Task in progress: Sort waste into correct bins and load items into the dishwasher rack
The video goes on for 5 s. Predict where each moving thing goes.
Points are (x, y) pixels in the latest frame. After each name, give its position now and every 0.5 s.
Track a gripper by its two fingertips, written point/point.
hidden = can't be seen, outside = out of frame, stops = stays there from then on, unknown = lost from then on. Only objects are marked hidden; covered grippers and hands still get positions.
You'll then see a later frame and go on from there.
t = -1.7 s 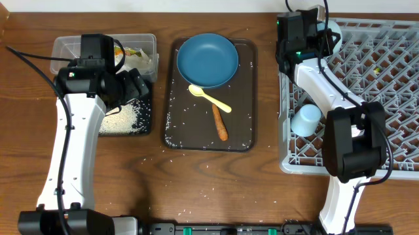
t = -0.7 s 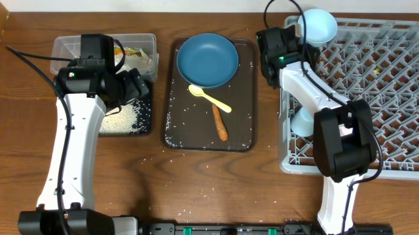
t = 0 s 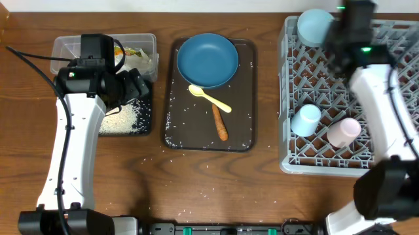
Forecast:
light blue bowl: (317, 27) (317, 27) (317, 27) (316, 28) (316, 29) (317, 27) (317, 28) (326, 42) (317, 46) (304, 52) (304, 52)
robot's right gripper: (338, 33)/(355, 39) (327, 40)/(339, 50) (325, 36)/(331, 41) (328, 37)/(330, 39) (328, 38)/(328, 38) (343, 31)/(343, 31) (332, 25)/(332, 25) (338, 44)/(338, 44) (312, 55)/(321, 52) (287, 63)/(302, 57) (235, 62)/(250, 54)

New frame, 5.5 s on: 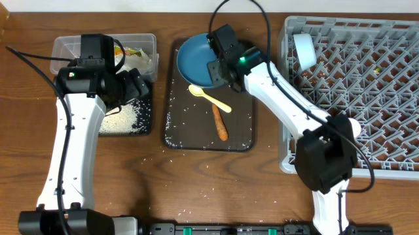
dark blue plate: (208, 61) (208, 61) (209, 69) (322, 14) hidden (392, 58) (395, 57) (390, 53) (392, 56) hidden hidden
yellow spoon: (209, 98) (209, 98) (196, 114) stops
robot's right gripper: (216, 72)/(232, 68) (231, 75)/(239, 75) (240, 66)/(240, 66) (396, 9)/(396, 9) outside outside outside outside outside (383, 30)/(397, 16) (366, 33)/(400, 11)

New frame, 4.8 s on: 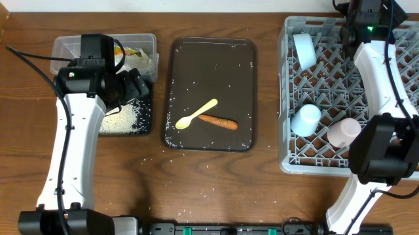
carrot: (218, 123) (218, 123) (218, 123) (218, 123) (218, 123) (218, 123) (218, 123) (202, 121) (161, 115) (120, 110) (122, 114)
robot's left gripper: (109, 105)/(140, 88) (109, 105)/(140, 88) (109, 105)/(140, 88) (109, 105)/(140, 88) (120, 103)/(144, 82) (199, 110)/(215, 91) (211, 127)/(222, 110) (217, 127)/(219, 124) (198, 108)/(201, 104) (115, 113)/(116, 109) (119, 117)/(121, 109)
robot's right gripper: (371, 36)/(403, 11) (322, 23)/(361, 6) (229, 74)/(249, 59) (221, 97)/(243, 81) (291, 54)/(323, 51) (305, 50)/(337, 51) (305, 55)/(338, 56) (305, 57)/(337, 58) (305, 57)/(337, 58) (271, 56)/(302, 50) (208, 77)/(235, 63)

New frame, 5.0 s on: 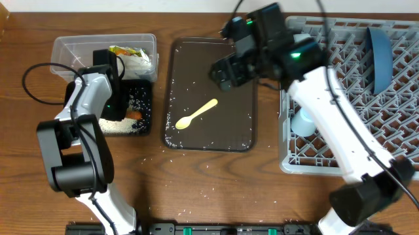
yellow spoon: (196, 114) (196, 114) (196, 114) (196, 114) (196, 112) (202, 106) (219, 86) (252, 62) (280, 69) (308, 76) (310, 79)
robot's left gripper: (119, 117)/(121, 109) (117, 126)/(123, 103) (117, 127)/(124, 102) (116, 127)/(124, 101) (116, 124)/(123, 98) (109, 121)/(115, 92) (85, 110)/(86, 72) (82, 111)/(83, 72) stops
robot's right gripper: (208, 77)/(235, 63) (185, 92)/(199, 89) (181, 105)/(199, 108) (184, 115)/(199, 118) (190, 115)/(198, 116) (199, 112)/(199, 112) (211, 106)/(211, 106) (296, 58)/(296, 58) (339, 67)/(339, 67) (321, 82)/(336, 74) (316, 72)/(343, 60)

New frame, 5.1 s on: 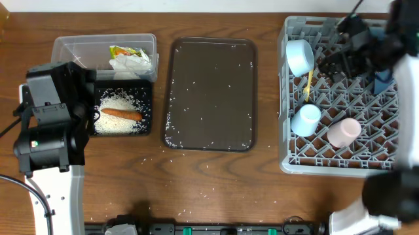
robot's left gripper: (82, 111)/(83, 72) (82, 111)/(83, 72) (82, 111)/(83, 72) (82, 111)/(83, 73) (82, 111)/(83, 73) (82, 111)/(83, 73) (82, 111)/(83, 73) (83, 128)/(88, 90) (74, 124)/(107, 106) (105, 137)/(139, 131) (108, 138)/(142, 133)
robot's right gripper: (320, 67)/(349, 53) (340, 88)/(386, 78) (347, 98)/(401, 86) (285, 133)/(319, 116) (278, 148)/(309, 130) stops

